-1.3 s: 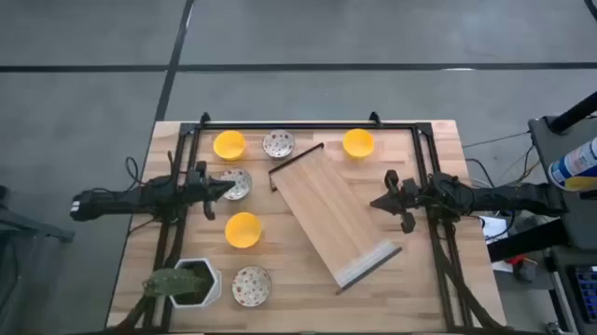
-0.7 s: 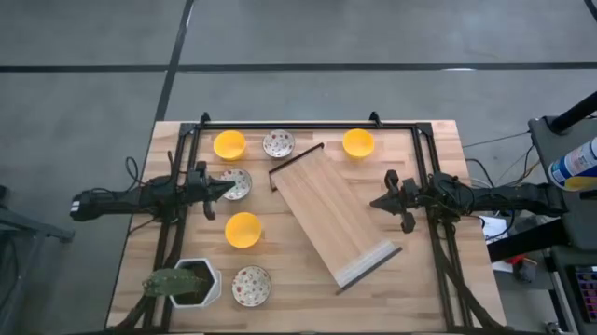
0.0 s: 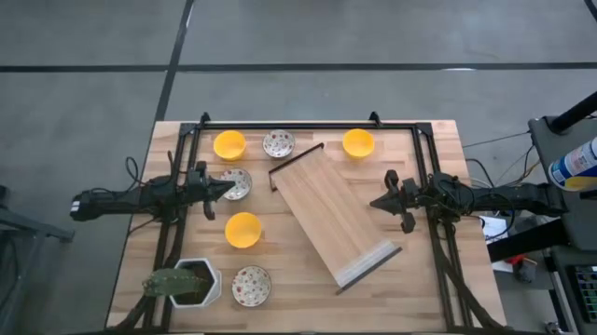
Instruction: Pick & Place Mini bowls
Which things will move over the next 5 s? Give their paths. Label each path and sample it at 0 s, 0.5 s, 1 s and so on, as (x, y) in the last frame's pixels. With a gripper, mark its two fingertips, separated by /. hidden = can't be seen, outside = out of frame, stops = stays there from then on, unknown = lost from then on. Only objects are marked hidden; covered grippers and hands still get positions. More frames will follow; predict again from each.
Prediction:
robot's right gripper: (369, 204)/(369, 204) (369, 204)/(369, 204) (370, 199)/(370, 199) (371, 185)/(370, 185) (368, 179)/(367, 181) (368, 166)/(368, 171) (388, 134)/(391, 137) (371, 136)/(375, 138) (367, 137)/(372, 138) (366, 142)/(370, 142) (371, 142)/(372, 142)

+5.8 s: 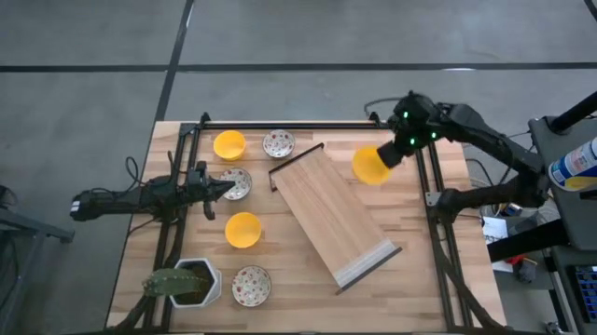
yellow mini bowl: (371, 164) (358, 211) (354, 240) stops
robot's left gripper: (236, 185)/(236, 185) (236, 185)/(236, 185) (236, 185)/(236, 185) (236, 184)/(236, 184) (235, 183)/(235, 183) (235, 182)/(234, 181) (230, 194)/(234, 196) (235, 208)/(240, 212) (233, 214)/(238, 219) (230, 219)/(233, 223) (240, 217)/(240, 217)
robot's right gripper: (381, 158)/(381, 158) (365, 202)/(365, 202) (360, 225)/(360, 225) (360, 225)/(360, 224) (359, 227)/(360, 222) (347, 210)/(350, 200) (342, 188)/(346, 178) (338, 186)/(342, 175) (338, 186)/(342, 176) (337, 186)/(342, 175) (333, 184)/(338, 174)

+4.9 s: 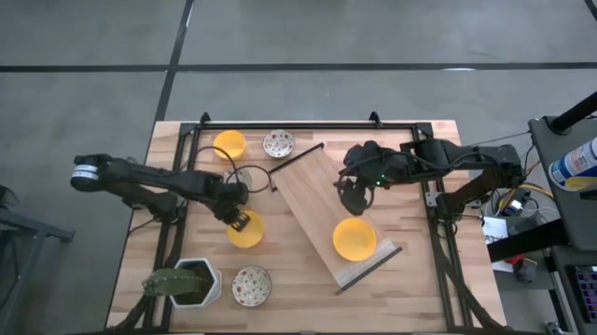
yellow mini bowl: (244, 229) (260, 180) (277, 137) (288, 120) (291, 124) (296, 118) (312, 126) (342, 174) (354, 223) (355, 236) (354, 237)
robot's left gripper: (237, 220)/(237, 220) (254, 172)/(254, 172) (262, 125)/(262, 125) (270, 109)/(270, 109) (273, 113)/(273, 113) (275, 112)/(279, 116) (273, 109)/(280, 117) (268, 115)/(273, 123) stops
robot's right gripper: (334, 185)/(339, 175) (320, 176)/(325, 167) (314, 144)/(322, 135) (305, 135)/(314, 125) (308, 128)/(316, 120) (313, 118)/(314, 118) (332, 106)/(332, 106) (351, 167)/(351, 167) (364, 212)/(364, 212) (362, 220)/(362, 220) (361, 223)/(362, 222)

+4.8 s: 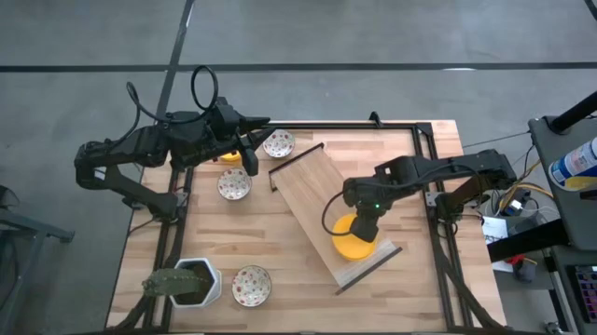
yellow mini bowl: (229, 145) (229, 145) (229, 145) (229, 145) (229, 145) (229, 145) (229, 145) (230, 143) (240, 123) (254, 93) (253, 80)
robot's left gripper: (270, 118)/(275, 126) (269, 119)/(274, 127) (260, 111)/(267, 119) (244, 111)/(251, 115) (241, 123)/(247, 126) (240, 137)/(246, 140) (237, 149)/(243, 151) (239, 154)/(239, 154) (251, 125)/(251, 125) (254, 89)/(254, 89) (246, 86)/(246, 86)
robot's right gripper: (360, 221)/(360, 220) (358, 227)/(360, 221) (346, 203)/(350, 193) (343, 176)/(347, 165) (340, 172)/(343, 161) (341, 168)/(344, 157) (340, 166)/(342, 155) (339, 162)/(343, 152) (339, 159)/(343, 148) (330, 148)/(333, 137) (316, 152)/(316, 144)

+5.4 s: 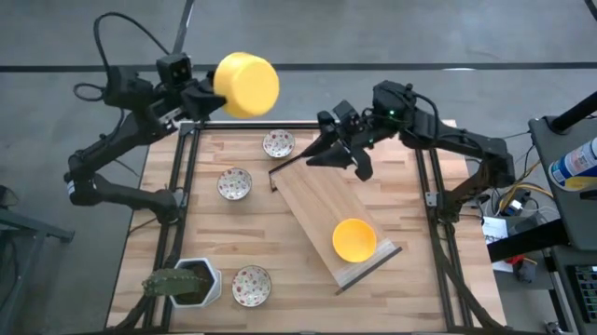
yellow mini bowl: (246, 85) (260, 118) (283, 126) (289, 126) (296, 127) (302, 128) (308, 125) (314, 122) (316, 126) (313, 139) (310, 153)
robot's left gripper: (226, 98)/(226, 98) (235, 131)/(235, 131) (257, 138)/(257, 138) (260, 141)/(260, 141) (267, 141)/(267, 141) (283, 126)/(271, 130) (292, 122)/(279, 128) (299, 127)/(288, 131) (294, 116)/(281, 126) (273, 128)/(255, 136) (279, 154)/(263, 158)
robot's right gripper: (308, 161)/(303, 155) (313, 140)/(304, 135) (324, 133)/(304, 126) (329, 138)/(312, 132) (326, 140)/(324, 139) (329, 138)/(328, 138) (335, 151)/(335, 151) (346, 143)/(346, 143) (337, 130)/(337, 130) (340, 138)/(340, 138) (345, 156)/(345, 156)

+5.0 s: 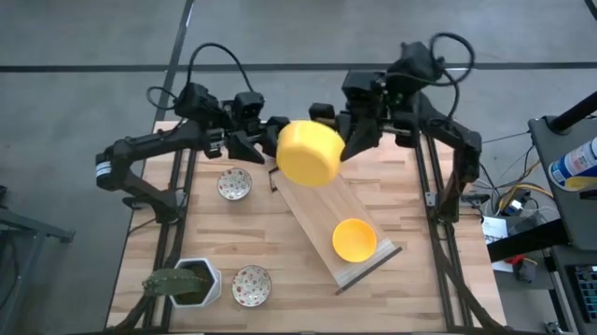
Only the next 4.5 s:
yellow mini bowl: (310, 153) (334, 169) (350, 202) (358, 221) (357, 229) (354, 236) (354, 240) stops
robot's left gripper: (279, 154)/(263, 158) (280, 141)/(265, 146) (283, 127)/(268, 131) (285, 116)/(271, 120) (288, 117)/(274, 121) (287, 125)/(273, 129) (287, 127)/(273, 131) (289, 130)/(276, 133) (296, 142)/(285, 142) (297, 148)/(288, 147)
robot's right gripper: (345, 156)/(345, 156) (338, 182)/(338, 182) (351, 216)/(351, 216) (361, 240)/(361, 240) (356, 247)/(356, 247) (349, 265)/(349, 265) (354, 262)/(354, 261) (351, 266)/(353, 254) (347, 259)/(349, 245) (350, 258)/(353, 245)

